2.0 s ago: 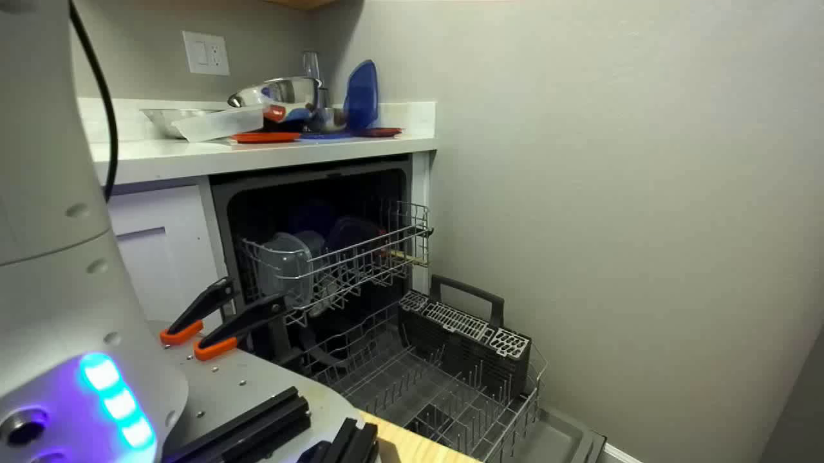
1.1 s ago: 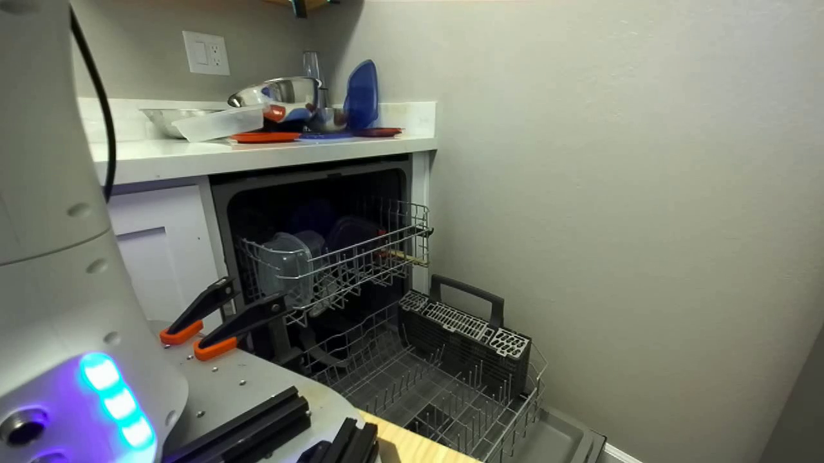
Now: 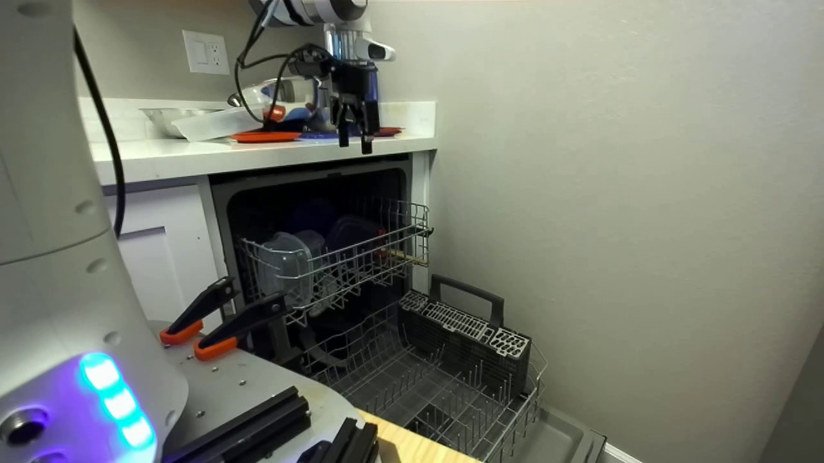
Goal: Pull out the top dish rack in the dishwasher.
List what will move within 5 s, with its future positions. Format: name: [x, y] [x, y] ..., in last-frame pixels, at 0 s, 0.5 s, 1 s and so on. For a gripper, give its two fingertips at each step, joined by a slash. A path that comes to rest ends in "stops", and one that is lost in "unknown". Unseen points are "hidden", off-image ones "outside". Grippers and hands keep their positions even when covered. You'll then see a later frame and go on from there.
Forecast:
gray wire dish rack with containers: [330, 256] [330, 256] [330, 256] [330, 256] [330, 256] [330, 256] [330, 256] [331, 257] [333, 258] [339, 263] [349, 269]
gripper: [366, 154]/[345, 148] [375, 181]/[358, 173] [382, 194]/[366, 185] [384, 193]/[367, 183] [389, 204]/[372, 194] [389, 228]/[372, 219] [390, 242]/[372, 232] [396, 248]/[377, 238] [404, 259]/[385, 249] [420, 265]/[399, 257] [444, 275]/[421, 267]

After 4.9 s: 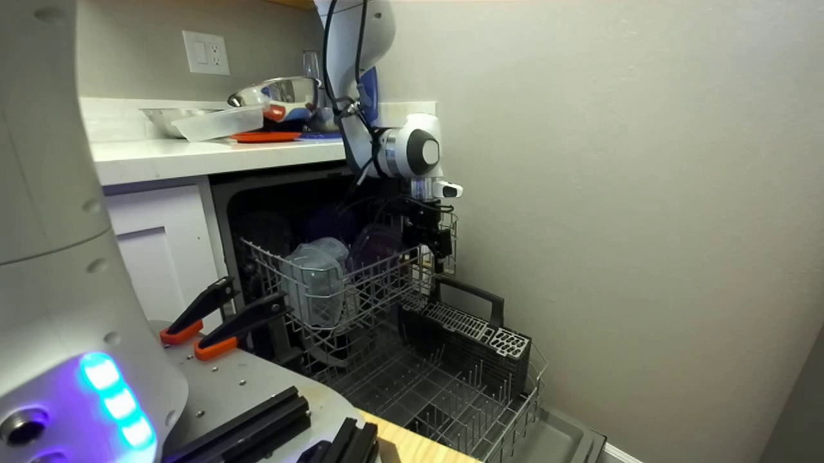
gray wire dish rack with containers: [346, 268] [356, 273] [364, 278] [371, 282] [375, 283] [380, 285] stops
gripper: [437, 273]/[415, 265] [460, 280]/[434, 274] [480, 287]/[450, 281] [495, 294]/[463, 287] [502, 297]/[469, 290] [515, 302]/[481, 295] [516, 301]/[482, 293] [489, 288]/[456, 279] [492, 277]/[458, 269] [485, 258]/[450, 250] [465, 234]/[430, 228]

